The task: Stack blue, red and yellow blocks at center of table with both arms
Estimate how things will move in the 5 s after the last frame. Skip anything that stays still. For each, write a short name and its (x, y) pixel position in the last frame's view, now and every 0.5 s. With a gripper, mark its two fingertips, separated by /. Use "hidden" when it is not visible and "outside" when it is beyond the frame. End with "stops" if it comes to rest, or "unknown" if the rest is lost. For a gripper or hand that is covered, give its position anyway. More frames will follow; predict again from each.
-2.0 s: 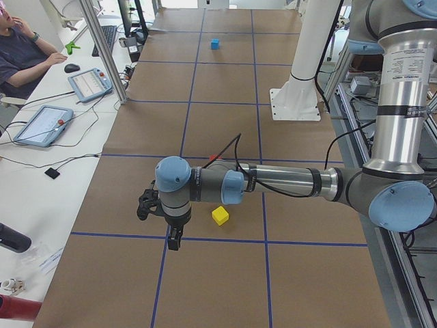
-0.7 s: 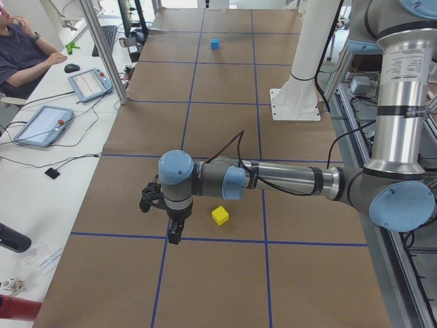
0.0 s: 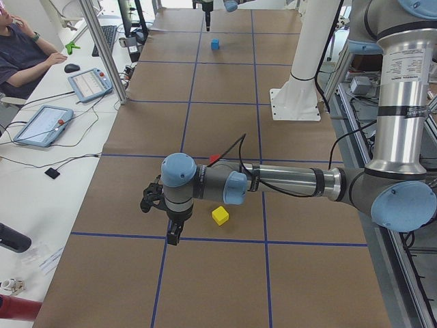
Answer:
blue block: (215, 44) (215, 44) (215, 44) (215, 44) (215, 44) (212, 41) (204, 49) (193, 64) (198, 85) (203, 95) (206, 99)
robot's right gripper: (209, 31)/(209, 26) (213, 41)/(213, 35) (216, 43)/(216, 36) (217, 45)/(217, 38) (218, 47)/(217, 40) (216, 47)/(216, 43) (202, 39)/(202, 35) (193, 61)/(193, 57) (200, 91)/(201, 86) (208, 101)/(208, 95) (208, 103)/(209, 96)

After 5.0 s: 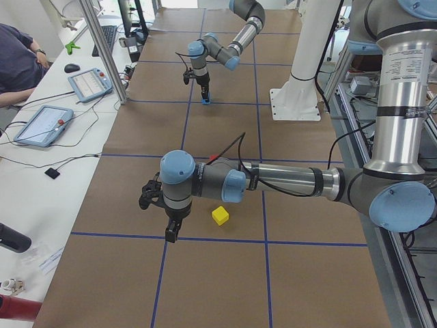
red block: (216, 163) (216, 163) (216, 163) (216, 163) (216, 163) (216, 163) (216, 163) (216, 162) (216, 160) (215, 156) (206, 132)
robot's left gripper: (174, 238)/(183, 214) (173, 237)/(182, 213) (172, 225)/(181, 203) (189, 178)/(190, 160) (210, 158)/(207, 143) (216, 160)/(212, 146) (216, 164)/(212, 150) (216, 165)/(213, 152) (216, 166)/(213, 154) (216, 160)/(214, 152) (211, 128)/(209, 120)
robot's right gripper: (208, 102)/(209, 96) (206, 103)/(207, 93) (192, 84)/(195, 76) (183, 58)/(185, 51) (184, 47)/(183, 40) stops

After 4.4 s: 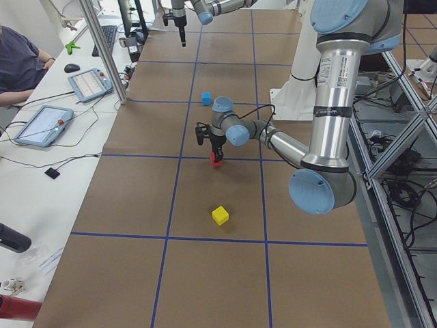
red block: (216, 159) (207, 136) (198, 112) (192, 95) (194, 92) (196, 88) (199, 90) (201, 91) stops
robot's left gripper: (216, 162)/(214, 154) (212, 135)/(211, 127) (200, 105)/(200, 99) (188, 95)/(189, 89) (190, 90)/(191, 84) (195, 91)/(195, 85) (199, 93)/(199, 88) (201, 94)/(201, 89) (203, 94)/(203, 88) stops

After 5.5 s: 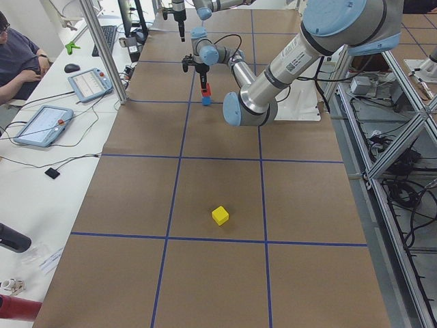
yellow block: (220, 216) (220, 216) (220, 216) (220, 216) (220, 216) (220, 216) (220, 216) (220, 216) (219, 217) (219, 218) (210, 182)
robot's left gripper: (205, 93)/(205, 87) (204, 92)/(204, 82) (203, 90)/(203, 79) (213, 132)/(218, 119) (218, 195)/(228, 179) (222, 223)/(232, 207) (215, 224)/(225, 207) (213, 226)/(223, 210) (213, 227)/(222, 211) (213, 223)/(219, 213) (213, 208)/(218, 199)

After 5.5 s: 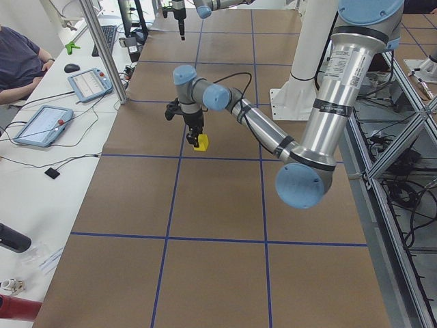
yellow block: (201, 142) (195, 98) (191, 79) (191, 74) (193, 77) (195, 81) (196, 82) (197, 83) (198, 83) (200, 83) (203, 83)
robot's left gripper: (197, 149)/(201, 140) (193, 102)/(195, 95) (187, 79)/(187, 73) (191, 78)/(191, 72) (194, 83)/(194, 77) (194, 86)/(194, 80) (195, 87)/(196, 82) stops

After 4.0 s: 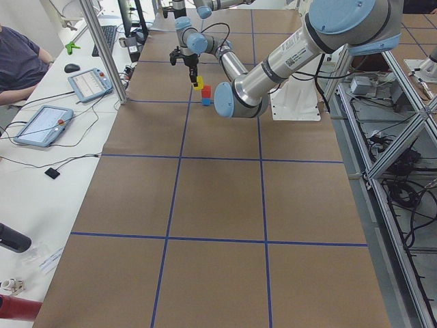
robot's left gripper: (196, 87)/(197, 81) (197, 86)/(197, 81) (198, 86)/(199, 80) (204, 88)/(205, 82) stops

